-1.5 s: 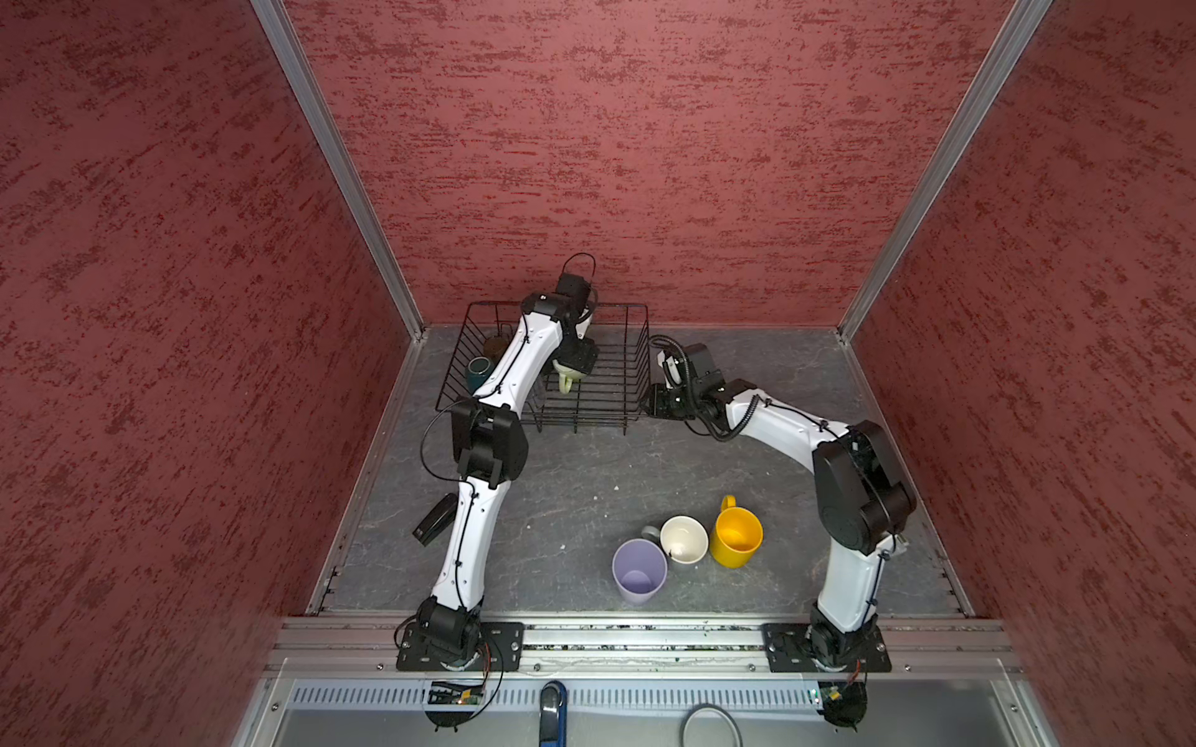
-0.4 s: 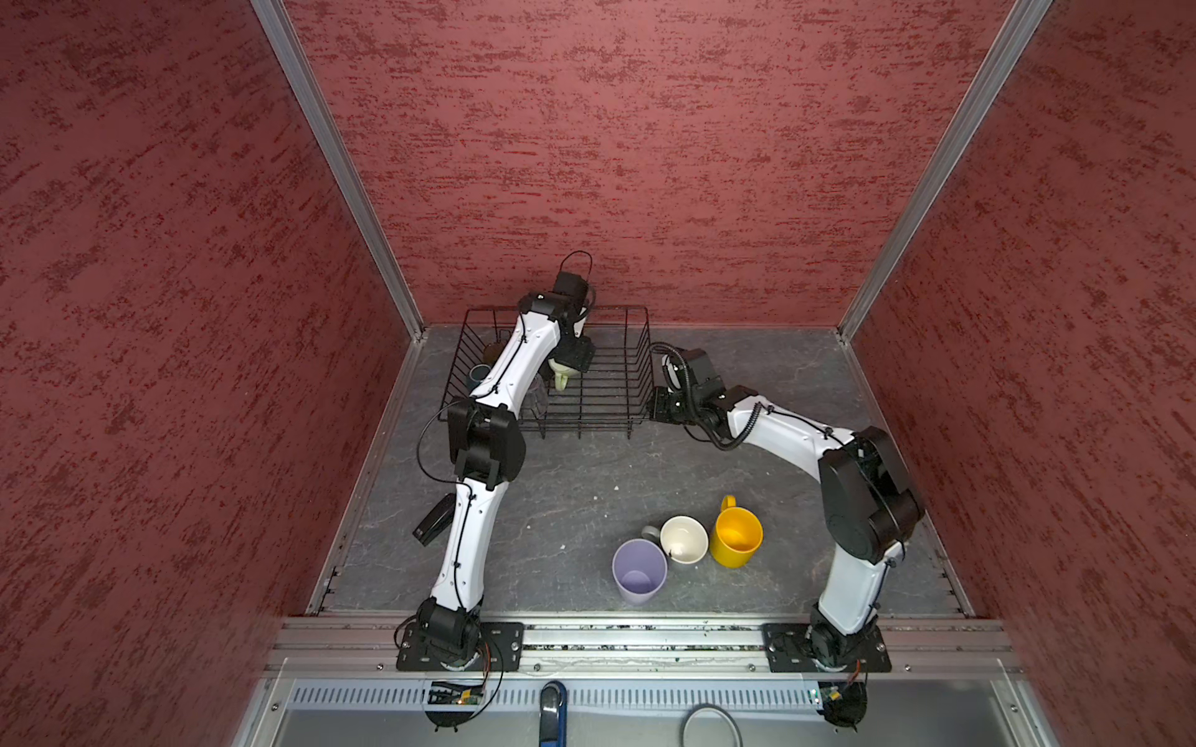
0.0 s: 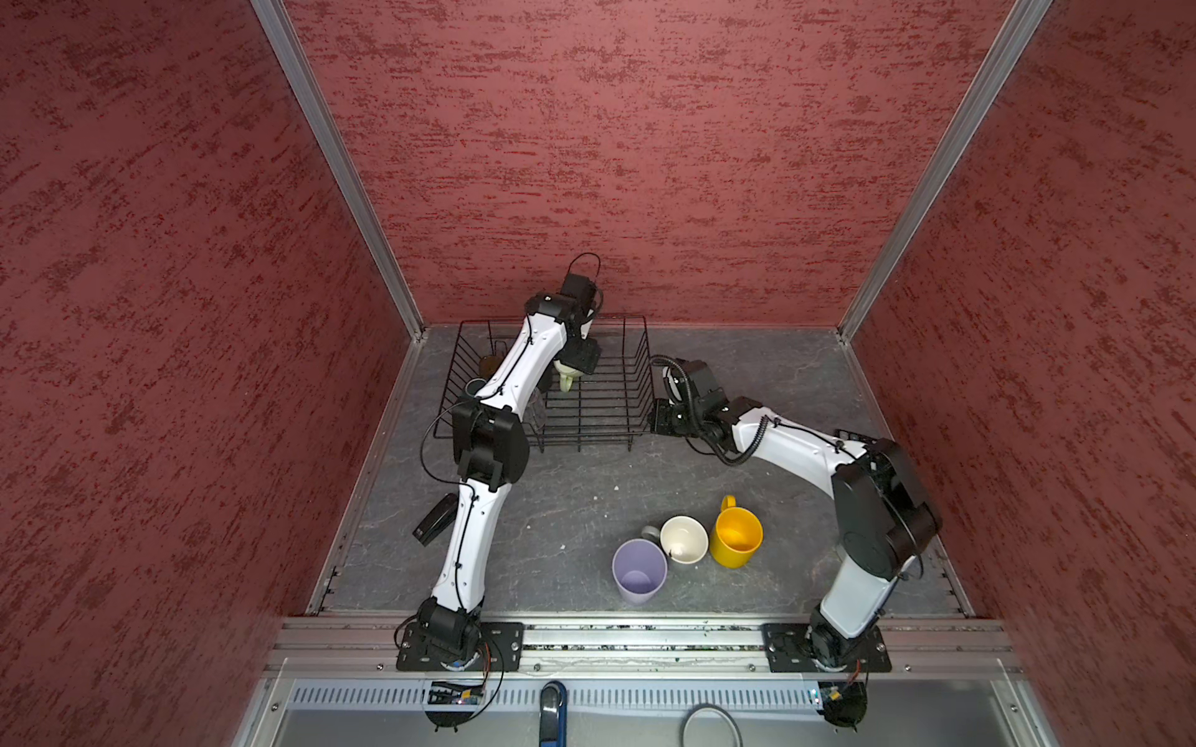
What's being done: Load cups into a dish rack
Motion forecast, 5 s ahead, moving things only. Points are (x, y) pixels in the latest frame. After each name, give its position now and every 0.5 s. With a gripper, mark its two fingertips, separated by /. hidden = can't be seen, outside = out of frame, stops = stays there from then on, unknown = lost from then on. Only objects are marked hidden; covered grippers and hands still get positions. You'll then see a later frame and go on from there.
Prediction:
robot's left gripper: (555, 354)/(588, 367) (554, 358)/(586, 370) (552, 367)/(583, 378) (554, 370)/(585, 381) (554, 371)/(586, 380) (552, 374)/(587, 384) (550, 362)/(590, 373) (534, 304)/(587, 319) (494, 337)/(541, 338) stops
robot's right gripper: (647, 419)/(650, 420) (641, 430)/(648, 430) (635, 432)/(654, 433) (642, 423)/(668, 424) (655, 421)/(684, 423) (672, 422)/(703, 425) (703, 440)/(735, 443) (745, 491)/(772, 496) (764, 525)/(785, 530) (752, 530)/(769, 534) (748, 527)/(754, 529)

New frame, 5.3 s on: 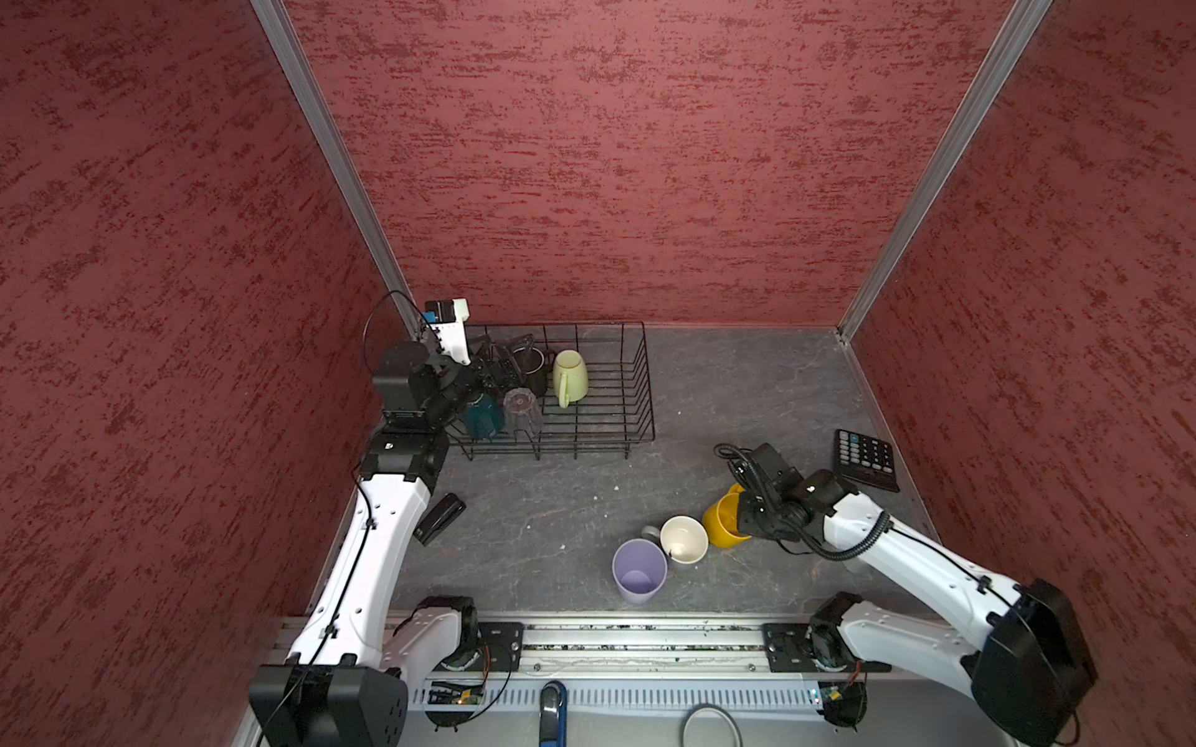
yellow mug: (731, 519) (727, 452) (700, 414) (678, 410) (675, 412) (672, 414) (657, 416) (646, 417) stops
robot's left gripper: (490, 338)/(531, 338) (510, 341)/(548, 350) (602, 395)/(621, 447) (624, 398)/(634, 454) (625, 393)/(633, 446) (632, 393)/(635, 439) (640, 397)/(639, 441) (647, 402)/(642, 444) stops
robot's right gripper: (749, 522)/(753, 523) (762, 468)/(766, 468) (712, 417)/(715, 418) (688, 418)/(690, 419) (687, 415)/(688, 415) (685, 416)/(686, 415) (670, 417)/(671, 416) (656, 417)/(657, 416) (648, 416)/(649, 415) stops

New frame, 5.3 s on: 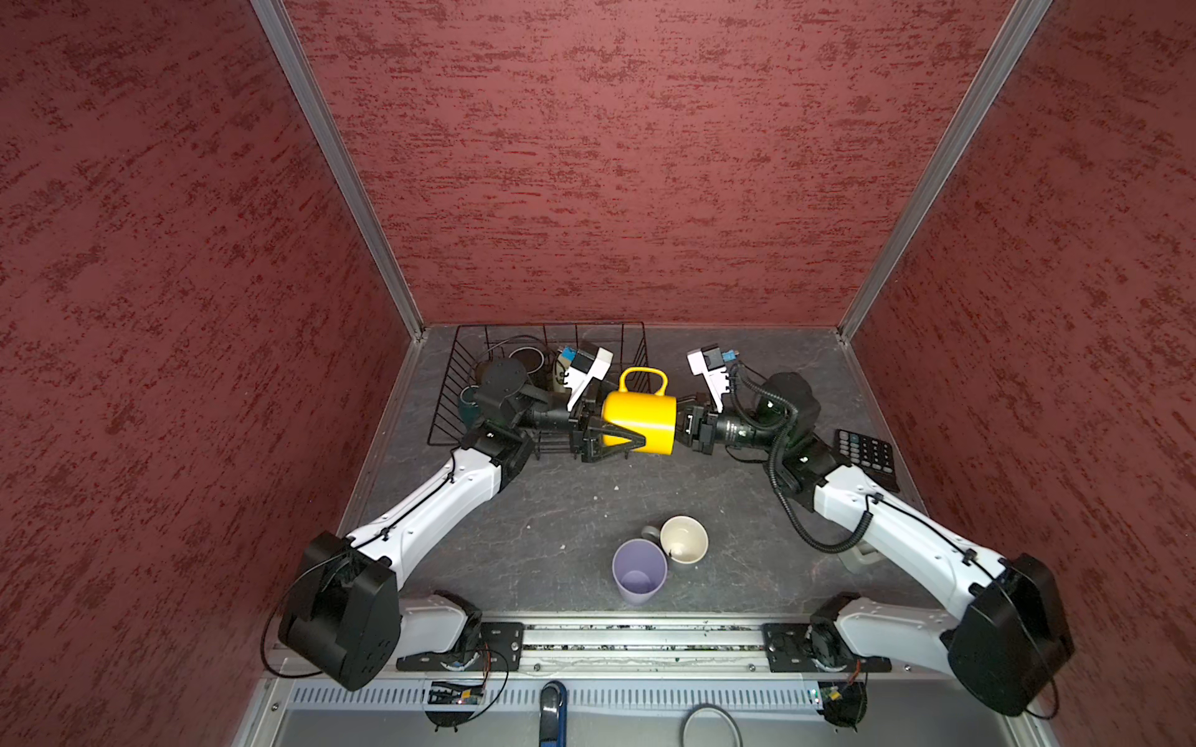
yellow mug: (639, 416) (630, 402) (626, 349) (616, 363) (609, 369) (607, 372) stops
robot's left gripper: (650, 404)/(644, 440) (635, 392)/(635, 428) (617, 339)/(643, 354) (599, 356)/(634, 364) (593, 359)/(628, 370) (592, 363)/(625, 376) (596, 366)/(628, 378) (597, 371)/(628, 384) (597, 370)/(629, 383) (596, 364)/(632, 380) (591, 318)/(636, 334)
robot's right gripper: (644, 414)/(645, 412) (650, 410)/(655, 403) (702, 398)/(737, 399) (706, 403)/(745, 406) (705, 415)/(743, 419) (703, 422)/(740, 428) (701, 426)/(737, 434) (700, 425)/(736, 433) (700, 426)/(736, 433) (702, 426)/(737, 433) (708, 446)/(748, 454)

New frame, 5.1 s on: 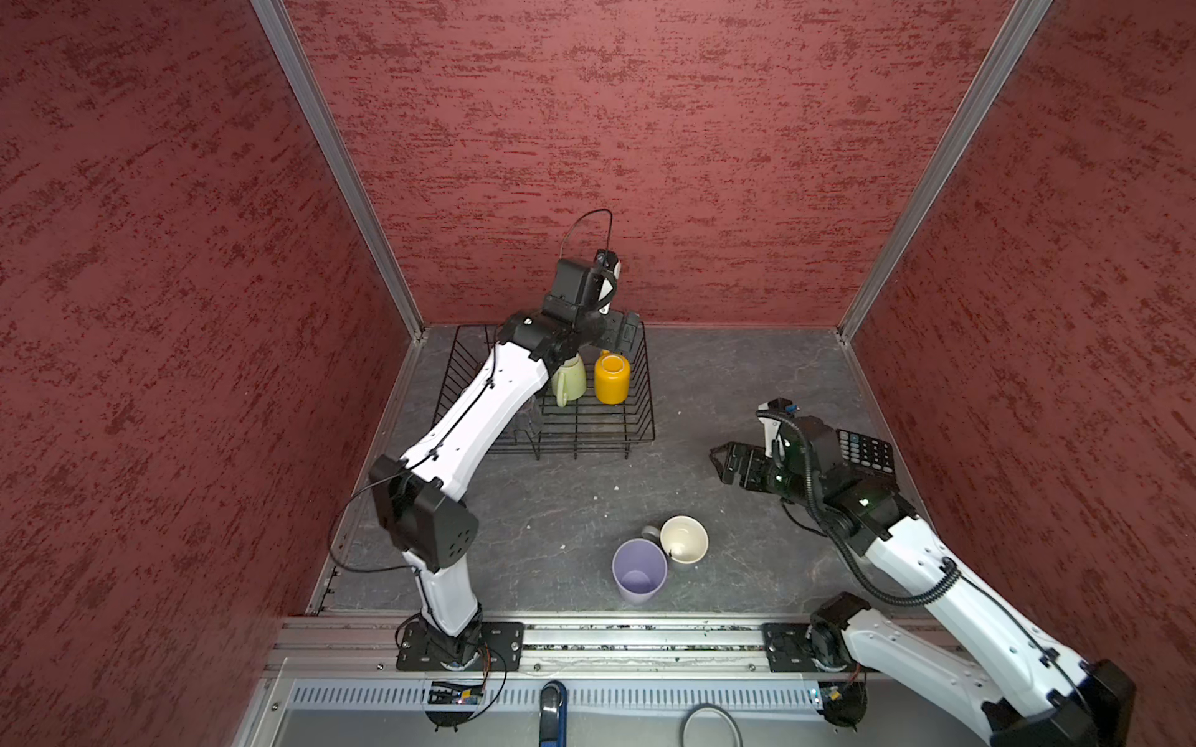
gray mug with cream interior: (682, 540) (682, 540) (682, 540) (681, 539) (683, 536) (700, 505) (696, 452) (671, 418) (652, 415) (636, 421) (621, 426)
robot's left gripper: (585, 309)/(633, 324) (519, 326)/(566, 329) (503, 340)/(549, 345) (491, 343)/(535, 343) (481, 345)/(524, 342) (490, 349)/(530, 349) (532, 351)/(564, 370) (603, 394)/(613, 434) (609, 397)/(616, 437) (612, 399)/(616, 443) (616, 404)/(617, 450)
robot's right gripper: (710, 454)/(751, 461) (717, 500)/(744, 502) (699, 530)/(721, 530) (695, 544)/(711, 545) (698, 540)/(702, 540) (715, 522)/(719, 523) (716, 455)/(719, 456) (678, 412)/(680, 412) (663, 408)/(663, 408) (640, 420)/(641, 420) (621, 427)/(621, 426)

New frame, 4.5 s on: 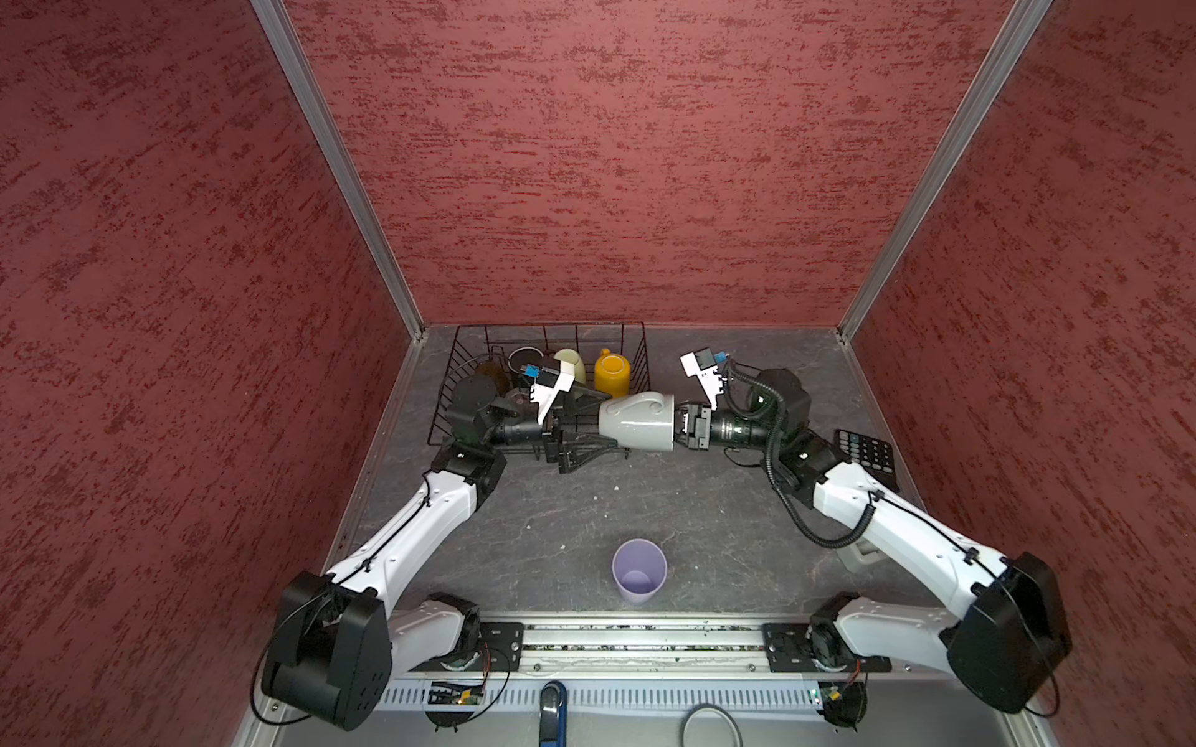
gray mug with cream interior: (637, 420) (622, 425) (613, 427) (611, 426) (605, 421) (597, 401) (588, 377) (575, 388) (570, 397) (571, 406) (572, 412)
robot's left gripper: (612, 399)/(616, 443) (616, 404)/(617, 449) (618, 408)/(618, 452) (619, 412)/(618, 448) (616, 410)/(616, 445) (598, 397)/(605, 427) (572, 373)/(597, 384) (554, 389)/(589, 401) (552, 393)/(585, 409) (558, 397)/(590, 413) (557, 407)/(588, 422)
robot's right gripper: (641, 420)/(642, 419) (622, 426)/(622, 426) (614, 427)/(614, 426) (612, 427)/(612, 427) (611, 426)/(612, 426) (631, 410)/(638, 410) (685, 396)/(712, 401) (694, 400)/(726, 404) (700, 407)/(732, 411) (703, 411)/(735, 416) (704, 416)/(736, 421)

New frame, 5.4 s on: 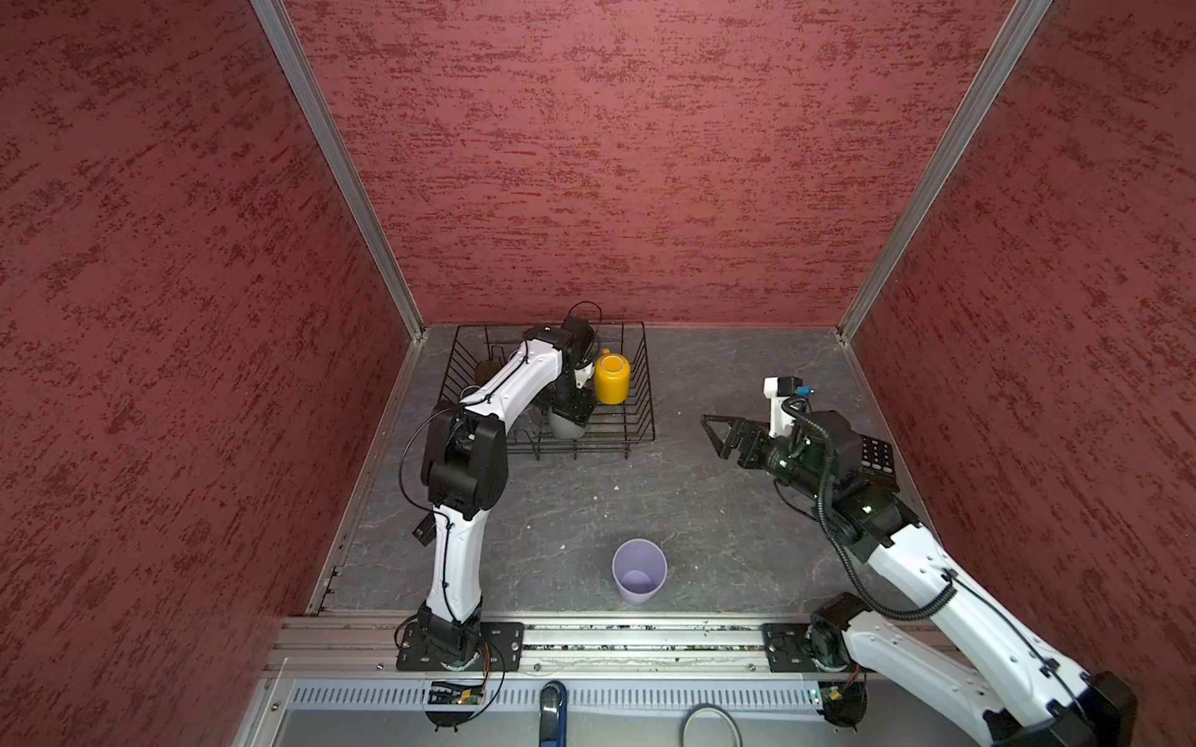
purple cup: (639, 570) (639, 570) (639, 570) (639, 570) (639, 570) (639, 570) (639, 570) (639, 570) (638, 567) (637, 545) (650, 506)
robot's left gripper: (551, 411)/(582, 425) (551, 413)/(582, 427) (551, 415)/(582, 427) (548, 413)/(586, 428) (551, 407)/(590, 423) (535, 356)/(582, 376) (494, 354)/(545, 363) (484, 354)/(532, 358) (481, 353)/(528, 355) (481, 355)/(528, 357) (520, 361)/(557, 381)
robot's right gripper: (704, 419)/(736, 424) (704, 419)/(736, 424) (704, 419)/(736, 424) (704, 419)/(736, 424) (704, 423)/(737, 429) (697, 432)/(730, 436) (668, 496)/(694, 487) (657, 549)/(682, 539) (651, 550)/(665, 544) (651, 542)/(653, 541) (688, 480)/(690, 479)

